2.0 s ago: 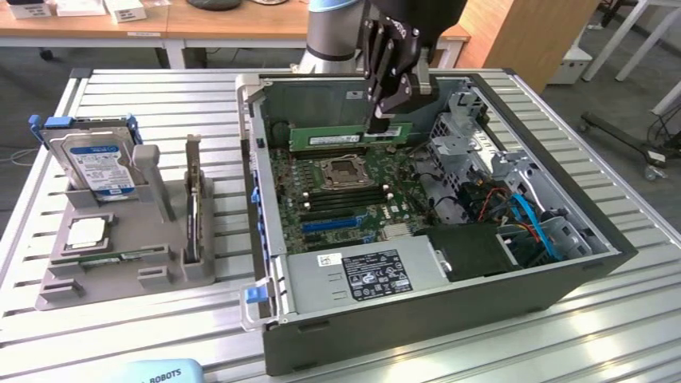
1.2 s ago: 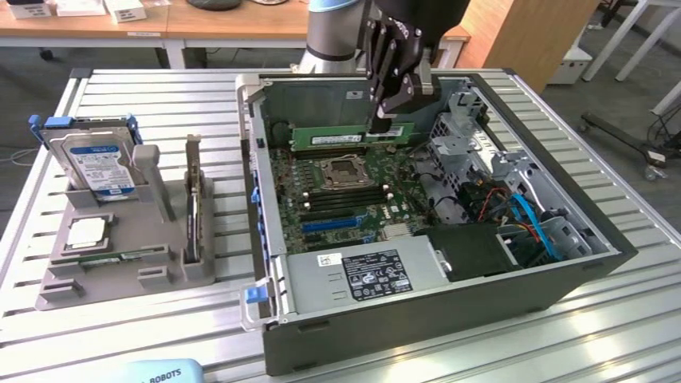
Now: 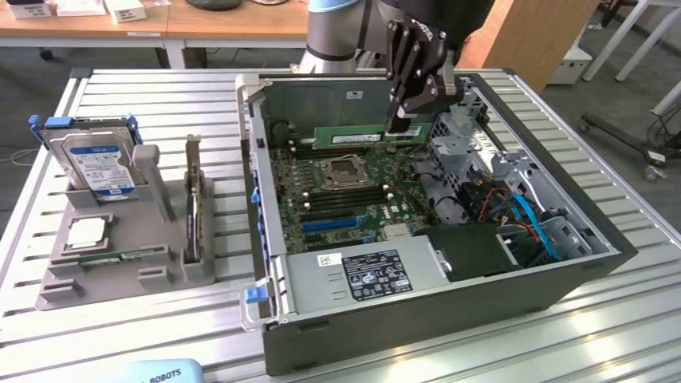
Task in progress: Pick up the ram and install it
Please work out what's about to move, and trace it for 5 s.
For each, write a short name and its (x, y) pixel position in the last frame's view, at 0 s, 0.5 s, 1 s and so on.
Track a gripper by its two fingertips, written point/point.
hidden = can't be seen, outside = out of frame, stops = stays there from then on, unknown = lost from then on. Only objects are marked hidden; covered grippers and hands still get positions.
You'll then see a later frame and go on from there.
green RAM stick: (372, 135) (376, 132) (377, 128) (375, 123) (372, 118) (368, 113) (365, 108) (363, 107) (362, 108) (361, 111) (361, 114)
gripper: (393, 127)/(394, 128) (398, 124)/(398, 125) (398, 120)/(398, 121) (395, 115)/(396, 116) (392, 110)/(392, 111) (389, 105)/(389, 106) (386, 101)/(386, 101) (383, 97)/(383, 97) (382, 100)/(382, 101) (381, 105)/(381, 105) (380, 108)/(380, 109)

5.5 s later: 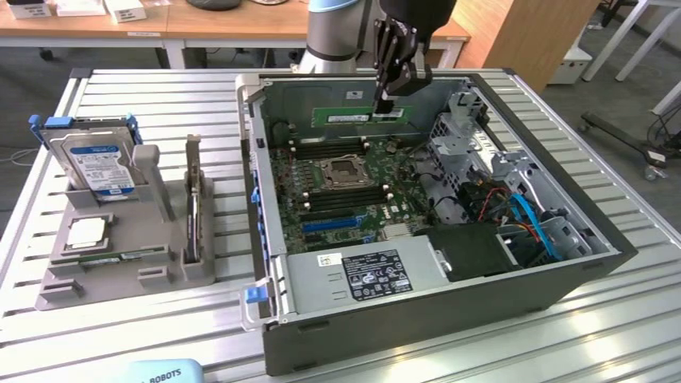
green RAM stick: (361, 117) (364, 118) (368, 120) (372, 121) (376, 122) (374, 127) (373, 129) stops
gripper: (380, 110)/(380, 110) (380, 110)/(380, 110) (388, 110)/(389, 110) (394, 110)/(394, 110) (393, 114)/(393, 115) (391, 120)/(392, 121) stops

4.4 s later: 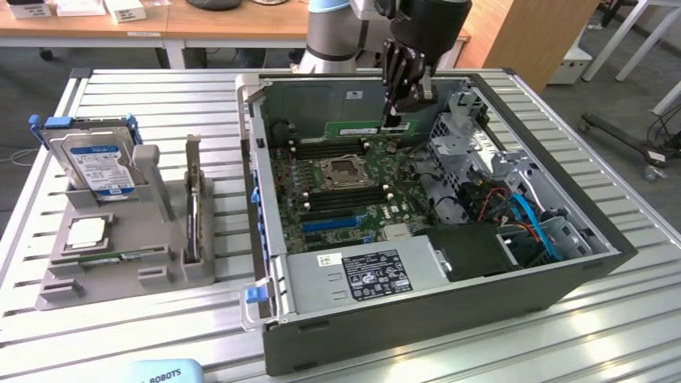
green RAM stick: (370, 131) (370, 132) (370, 133) (370, 135) (370, 138) (370, 140) (370, 143) (370, 146) stops
gripper: (388, 123)/(388, 124) (388, 123)/(388, 124) (388, 126)/(388, 127) (388, 129)/(388, 129) (387, 132)/(388, 132) (387, 134)/(387, 135) (387, 136)/(387, 137) (386, 139)/(387, 139) (386, 142)/(386, 143) stops

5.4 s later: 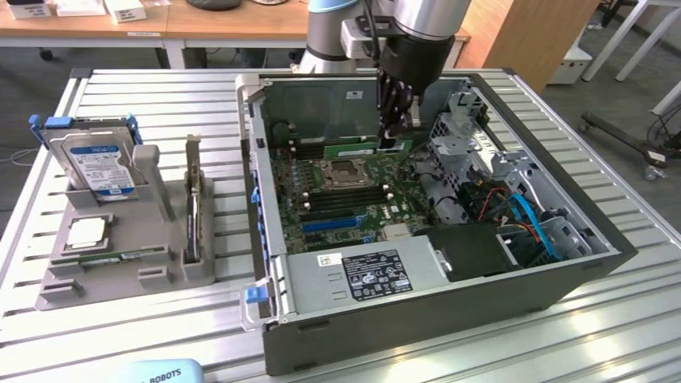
gripper: (384, 145)/(384, 146) (382, 145)/(382, 146) (379, 145)/(380, 146) (378, 146)/(378, 147) (376, 148)/(377, 149) (376, 149)/(376, 150) (376, 149)/(376, 150) (376, 149)/(376, 150) (376, 149)/(376, 150) (375, 153)/(375, 153) (374, 155)/(375, 156)

